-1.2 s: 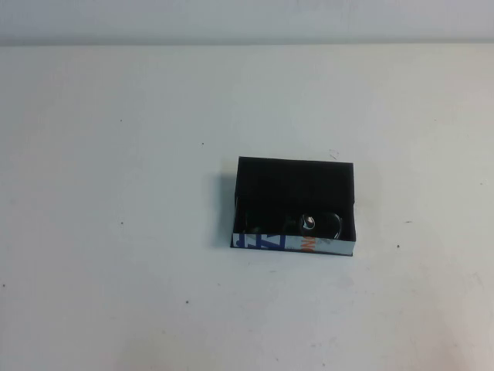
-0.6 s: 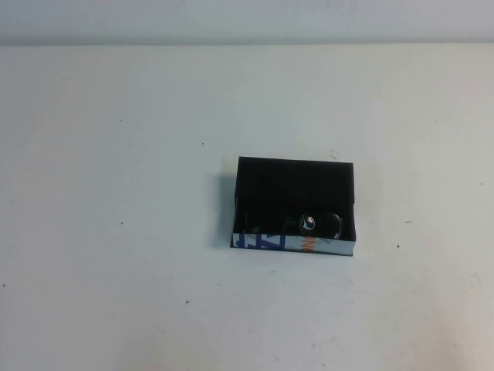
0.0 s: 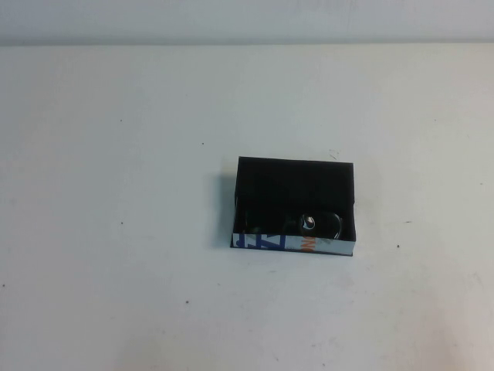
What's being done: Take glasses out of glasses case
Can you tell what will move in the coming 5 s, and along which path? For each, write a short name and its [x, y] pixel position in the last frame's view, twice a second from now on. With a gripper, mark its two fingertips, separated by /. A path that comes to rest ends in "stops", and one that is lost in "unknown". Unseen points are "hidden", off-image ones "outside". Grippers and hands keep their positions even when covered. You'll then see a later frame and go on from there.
black-framed glasses: [293, 226] [293, 226] [293, 226] [294, 227] [295, 231] [296, 234] [296, 235] [296, 235] [298, 223] [362, 213] [442, 234]
robot's right gripper: outside outside outside [407, 170]/[407, 170] [332, 216]/[332, 212] [304, 238]/[305, 211] [295, 231]/[297, 206] [292, 239]/[295, 217] [289, 228]/[290, 222] [338, 175]/[341, 173] [445, 241]/[450, 242]

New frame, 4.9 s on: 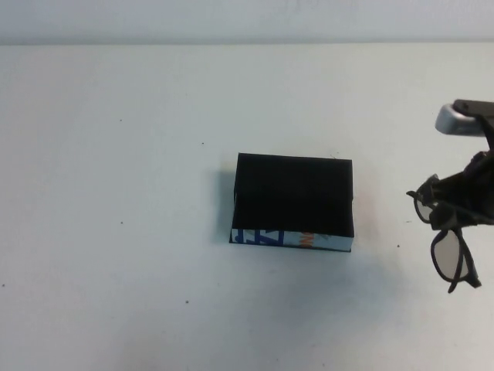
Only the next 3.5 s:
black-framed glasses: [443, 232] [439, 241] [435, 250] [432, 257] stops
robot's right gripper: [440, 229]/[445, 229] [438, 261]/[442, 261] [432, 226]/[459, 229] outside outside outside outside outside

